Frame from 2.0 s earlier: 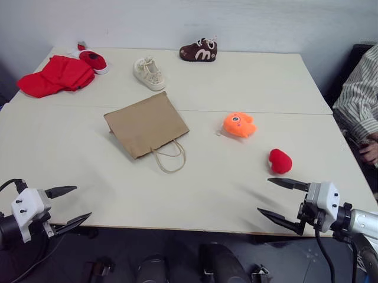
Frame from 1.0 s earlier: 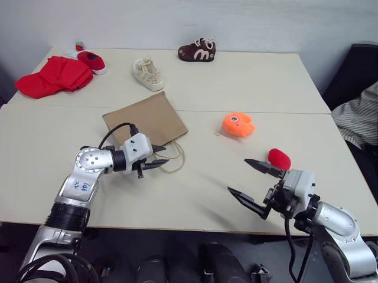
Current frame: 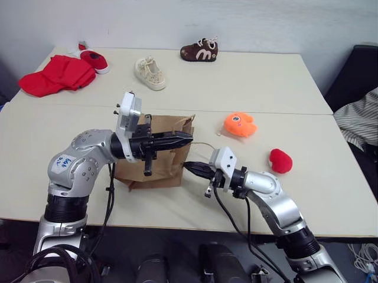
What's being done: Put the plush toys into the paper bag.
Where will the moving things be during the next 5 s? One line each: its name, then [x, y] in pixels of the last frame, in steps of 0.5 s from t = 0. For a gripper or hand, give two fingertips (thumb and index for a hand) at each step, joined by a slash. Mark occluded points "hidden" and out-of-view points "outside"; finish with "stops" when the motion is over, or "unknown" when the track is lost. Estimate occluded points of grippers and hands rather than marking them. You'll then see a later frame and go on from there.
brown paper bag: [155, 152] [158, 160] [160, 160] [159, 164] [158, 161] [157, 158] [154, 157] [149, 157] [142, 155] [140, 155] [146, 152]
orange plush fish: [239, 125] [239, 125] [239, 125] [239, 125] [239, 125] [239, 125] [239, 125] [239, 125] [229, 119] [211, 129] [158, 159]
red plush toy: [280, 161] [280, 161] [280, 161] [280, 161] [280, 161] [280, 161] [280, 161] [280, 161] [270, 156] stops
left gripper: [193, 137]/[193, 140] [192, 149]/[192, 152] [197, 143]/[197, 146] [193, 131]/[193, 134] [186, 127]/[186, 130] [183, 129]/[183, 132] [181, 136]/[181, 139] [170, 129]/[170, 132] [168, 127]/[168, 130] [158, 124]/[158, 127] [165, 124]/[165, 127]
right gripper: [184, 163]/[183, 166] [213, 171]/[213, 174] [189, 162]/[189, 165] [172, 167]/[172, 170] [184, 159]/[180, 172] [202, 149]/[193, 172] [292, 160]/[269, 180] [262, 121]/[243, 142] [232, 115]/[225, 125] [223, 129]/[220, 136] [166, 156]/[167, 163]

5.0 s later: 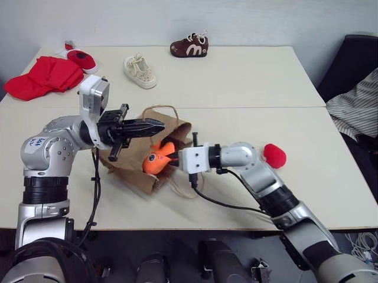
brown paper bag: [146, 152] [148, 154] [151, 153] [154, 152] [159, 152] [157, 154] [158, 154] [158, 152] [157, 153] [164, 149] [176, 138]
orange plush fish: [158, 159] [157, 163] [159, 158] [158, 157] [166, 158] [166, 158] [166, 158] [166, 158] [165, 159] [163, 156] [173, 147]
red plush toy: [273, 156] [273, 156] [278, 158] [278, 158] [283, 157] [244, 147] [177, 141] [177, 147] [175, 149] [179, 146] [187, 135]
left gripper: [165, 124]/[165, 127] [168, 120]/[168, 124] [159, 111]/[159, 114] [154, 103]/[155, 107] [164, 109]/[164, 113] [166, 112]/[166, 116] [171, 115]/[171, 118] [165, 110]/[166, 113] [167, 110]/[167, 113] [163, 102]/[164, 105] [151, 84]/[154, 89]
right gripper: [166, 156]/[167, 163] [154, 158]/[154, 167] [194, 144]/[195, 179] [320, 177]/[294, 193] [286, 153]/[266, 165] [237, 146]/[232, 151] [175, 142]/[170, 148] [200, 148]/[192, 164] [209, 162]/[200, 172] [201, 156]/[199, 159] [213, 110]/[211, 113]
human hand: outside outside [366, 158]/[374, 160] [377, 136]/[376, 155] [376, 142]/[366, 163] [372, 154]/[371, 161] [373, 73]/[372, 64] [375, 65]/[375, 56] [375, 63]/[373, 53] [376, 64]/[376, 55] [377, 63]/[376, 54]

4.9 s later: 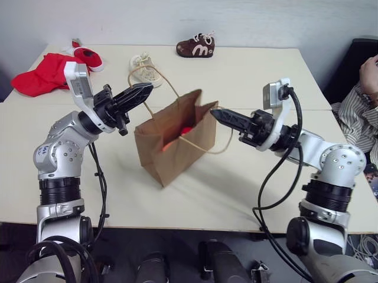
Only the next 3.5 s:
brown paper bag: [177, 138] [176, 138] [177, 137] [181, 135] [189, 131] [192, 157] [192, 177] [190, 177]
orange plush fish: [173, 147] [172, 146] [173, 146] [176, 144] [181, 142] [184, 167] [183, 184] [182, 182]
left gripper: [152, 84]/[154, 87] [147, 84]/[155, 97] [131, 133]/[140, 155] [154, 129]/[170, 154] [163, 132]/[168, 139] [161, 148]/[163, 151] [147, 158]/[149, 168] [128, 155]/[131, 176]
right gripper: [211, 109]/[210, 112] [219, 113]/[216, 117] [199, 159]/[196, 170] [171, 163]/[170, 167] [199, 169]/[199, 171] [234, 178]/[234, 181] [256, 177]/[255, 182] [259, 166]/[256, 175]
human hand: [377, 65]/[376, 57] [377, 53]/[376, 42] [377, 62]/[376, 52] [377, 68]/[376, 60] [377, 68]/[377, 59] [377, 67]/[377, 58] [377, 68]/[377, 59] [377, 72]/[377, 62]

